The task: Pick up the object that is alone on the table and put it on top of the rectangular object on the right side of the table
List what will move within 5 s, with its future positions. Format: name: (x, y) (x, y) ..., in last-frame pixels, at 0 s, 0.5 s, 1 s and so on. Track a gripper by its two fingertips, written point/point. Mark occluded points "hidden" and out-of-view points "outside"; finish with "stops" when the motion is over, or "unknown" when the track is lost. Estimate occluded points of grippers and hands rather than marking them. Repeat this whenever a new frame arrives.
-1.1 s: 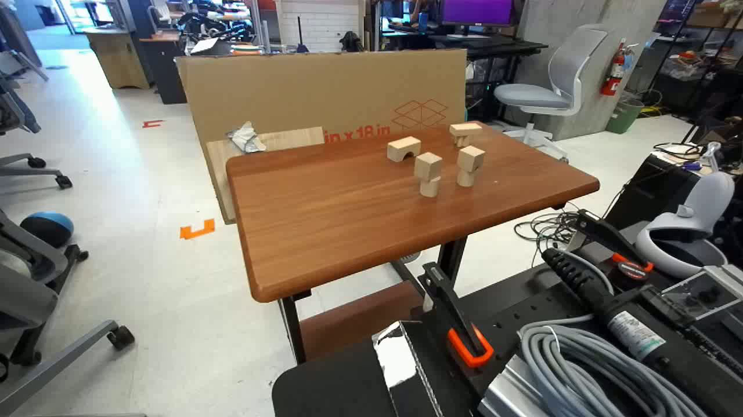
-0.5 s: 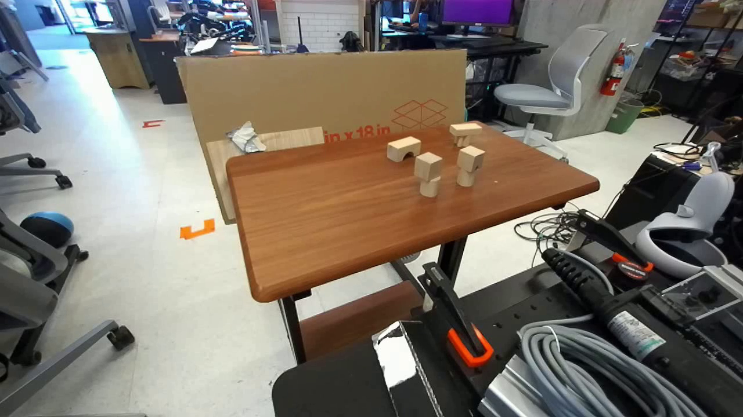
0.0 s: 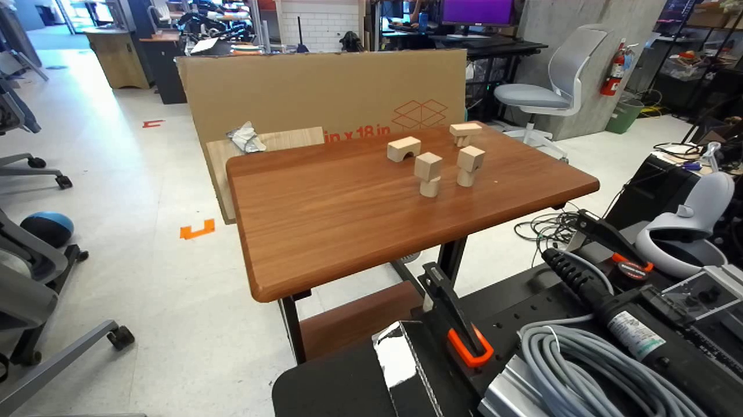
wooden arch block: (404, 148) (404, 148) (404, 148) (404, 148) (404, 148) (404, 148) (404, 148) (403, 148) (402, 147) (413, 122) (445, 92)
gripper: outside outside (544, 7)/(501, 13) (502, 50)/(462, 57) (477, 86)/(440, 94) (465, 116)/(429, 124) (449, 136)/(415, 145) (428, 147)/(395, 157) (419, 150)/(396, 158) (428, 128)/(406, 136) (467, 90)/(443, 95)

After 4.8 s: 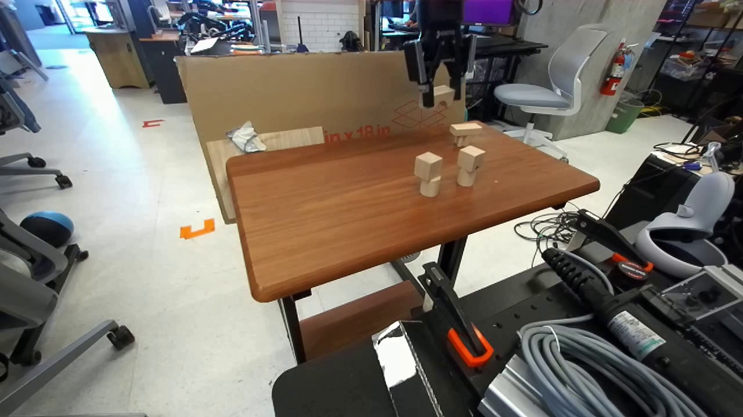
wooden arch block: (437, 97) (457, 83) (463, 90) (467, 98) (471, 105) (468, 115) stops
gripper: (454, 102)/(430, 108) (477, 86)/(451, 89) (482, 97)/(455, 99) (488, 109)/(460, 111) (489, 111)/(461, 113) (484, 119)/(457, 122) (483, 121)/(455, 124) (483, 121)/(455, 124) (483, 122)/(456, 125) (490, 118)/(451, 122) (494, 102)/(455, 106)

